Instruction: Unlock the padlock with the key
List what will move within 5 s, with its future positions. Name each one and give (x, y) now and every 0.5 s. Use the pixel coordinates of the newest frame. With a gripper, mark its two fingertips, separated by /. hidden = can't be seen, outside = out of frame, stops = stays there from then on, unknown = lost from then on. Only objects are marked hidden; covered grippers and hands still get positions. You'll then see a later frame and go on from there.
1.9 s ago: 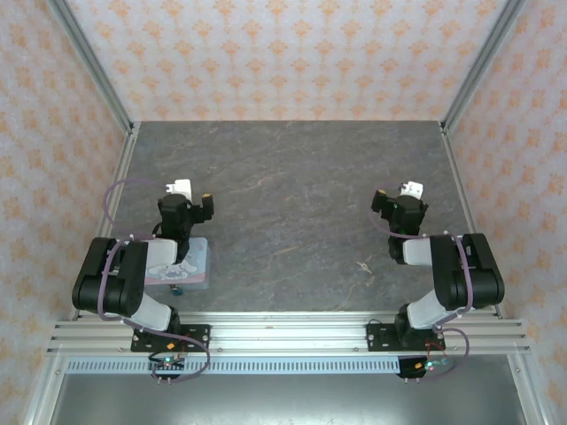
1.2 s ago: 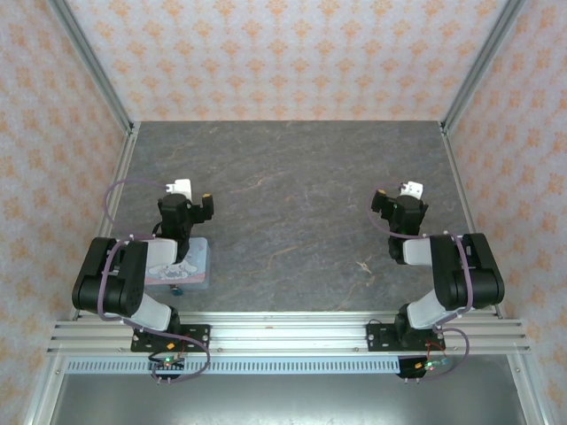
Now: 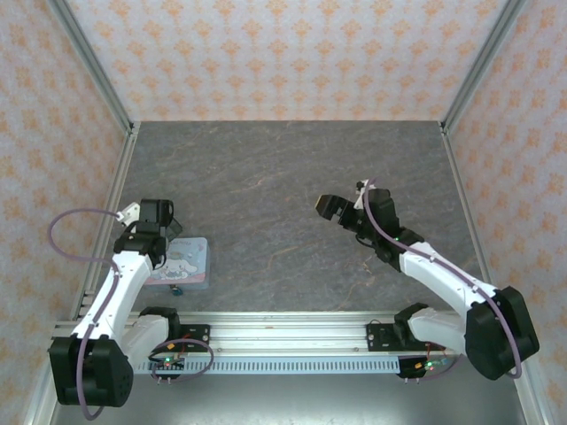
light blue cartoon tin box: (176, 263) (198, 259) (213, 254) (217, 251) (220, 248) (248, 233) (274, 223) (284, 222) stops
small blue padlock: (176, 290) (190, 282) (200, 276) (206, 273) (210, 270) (245, 256) (274, 247) (282, 246) stops
robot's left gripper: (137, 247)/(164, 225) (154, 244)/(180, 223) (197, 225)/(223, 208) (180, 223)/(207, 206) (190, 230)/(216, 214) (216, 227)/(242, 214) (250, 219)/(276, 207) (254, 216)/(280, 204) (224, 196)/(250, 181) (217, 219)/(243, 204) (221, 221)/(246, 204)
robot's right gripper: (321, 201)/(343, 210) (304, 218)/(328, 226) (272, 242)/(296, 246) (240, 265)/(263, 269) (236, 253)/(248, 258) (265, 219)/(273, 225) (298, 211)/(307, 219) (299, 205)/(320, 221) (328, 199)/(357, 210) (351, 243)/(376, 249) (344, 251)/(367, 257)

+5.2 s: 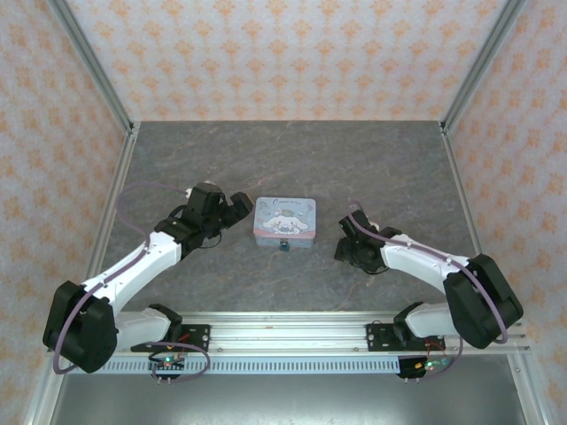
small silver keys on a ring: hidden hidden hidden hidden hidden hidden hidden hidden (337, 261) (324, 257) (315, 242)
robot's left gripper: (222, 220)/(246, 203) (226, 220)/(250, 204) (229, 222)/(252, 205) (230, 221)/(254, 205) (230, 221)/(254, 205) (230, 221)/(254, 205) (232, 221)/(256, 206) (233, 221)/(257, 205) (234, 222)/(258, 206) (236, 222)/(260, 207) (250, 221)/(273, 205)
robot's right gripper: (343, 254)/(363, 260) (345, 257)/(366, 265) (345, 253)/(362, 265) (350, 263)/(367, 276) (352, 264)/(367, 275) (354, 266)/(367, 275) (358, 268)/(367, 274) (359, 262)/(359, 262) (335, 257)/(335, 257) (327, 253)/(327, 253) (318, 239)/(318, 239)

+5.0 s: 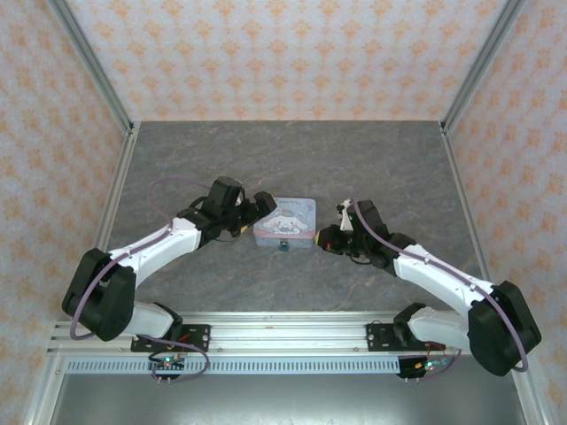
small silver keys on a ring: (315, 242) (306, 219) (302, 208) (301, 207) (302, 205) (303, 204) (299, 198) (295, 186) (292, 181) stops
robot's left gripper: (250, 221)/(273, 205) (270, 219)/(285, 199) (290, 210)/(296, 192) (301, 205)/(305, 191) (303, 202)/(305, 194) (304, 197)/(304, 197) (298, 191)/(298, 191) (294, 173)/(294, 173) (288, 169)/(288, 169) stops
robot's right gripper: (318, 239)/(318, 239) (311, 219)/(311, 219) (308, 209)/(308, 209) (305, 208)/(305, 208) (308, 205)/(308, 205) (308, 204)/(310, 206) (333, 196)/(344, 209) (330, 183)/(336, 196) (309, 176)/(312, 187) (303, 167)/(304, 174) (298, 168)/(299, 173)

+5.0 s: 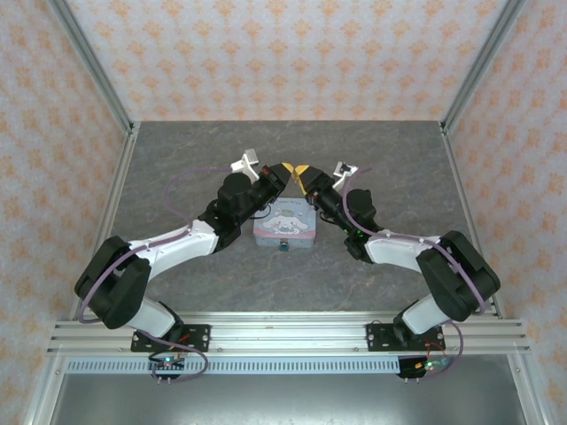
small silver keys on a ring: (294, 177) (295, 177) (294, 177) (294, 176) (293, 177) (293, 177) (293, 177) (292, 177) (293, 181) (294, 190) (295, 198)
robot's left gripper: (291, 167)/(291, 167) (292, 167)/(292, 167) (292, 168)/(292, 168) (291, 168)/(291, 168) (291, 168)/(291, 168) (291, 169)/(291, 169) (291, 170)/(291, 170) (290, 170)/(290, 170) (290, 170)/(290, 170) (282, 181)/(289, 171) (242, 193)/(266, 179)
robot's right gripper: (298, 168)/(299, 173) (296, 169)/(297, 173) (296, 172)/(296, 175) (296, 175)/(296, 176) (296, 175)/(296, 177) (293, 175)/(293, 177) (295, 175)/(295, 177) (295, 176)/(295, 177) (295, 177)/(295, 177) (294, 179)/(294, 179) (298, 192)/(298, 192)

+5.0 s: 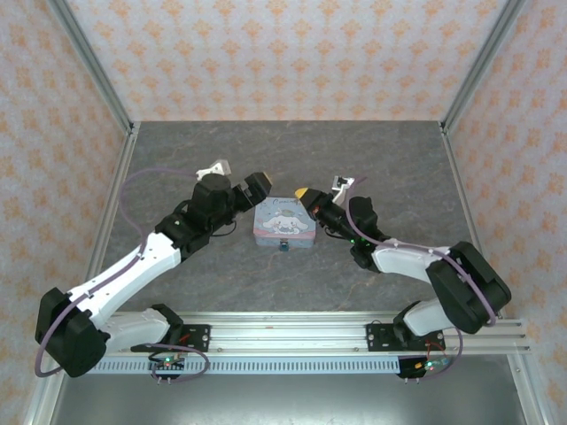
small silver keys on a ring: (295, 198) (297, 210) stops
robot's left gripper: (242, 195)/(266, 180) (235, 246)/(262, 239) (252, 254)/(278, 252) (262, 252)/(287, 251) (270, 241)/(296, 242) (273, 243)/(295, 247) (278, 240)/(298, 244) (286, 239)/(305, 242) (288, 238)/(304, 236) (289, 238)/(302, 233) (289, 238)/(301, 231)
robot's right gripper: (298, 192)/(298, 192) (301, 207)/(301, 207) (302, 212)/(302, 212) (302, 214)/(302, 214) (301, 210)/(301, 210) stops

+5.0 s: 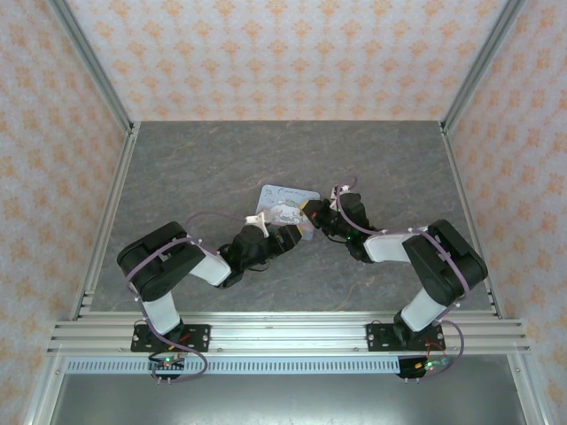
small silver keys on a ring: (300, 212) (300, 211) (300, 211) (300, 211) (300, 211) (300, 208) (302, 230) (299, 242) (299, 242) (302, 242) (300, 237)
robot's left gripper: (289, 238)/(301, 231) (290, 238)/(298, 231) (290, 236)/(295, 232) (289, 235)/(293, 232) (289, 234)/(291, 233) (288, 236)/(289, 235) (285, 236)/(286, 234) (283, 231)/(284, 229) (287, 233)/(289, 232) (290, 229)/(292, 227) (291, 227)/(292, 226)
robot's right gripper: (303, 206)/(303, 206) (302, 205)/(302, 205) (302, 204)/(302, 204) (302, 204)/(302, 204) (302, 204)/(302, 204) (301, 198)/(301, 198) (307, 228)/(307, 228) (304, 240)/(304, 240) (306, 239)/(306, 239) (307, 240)/(307, 240) (305, 236)/(305, 236)

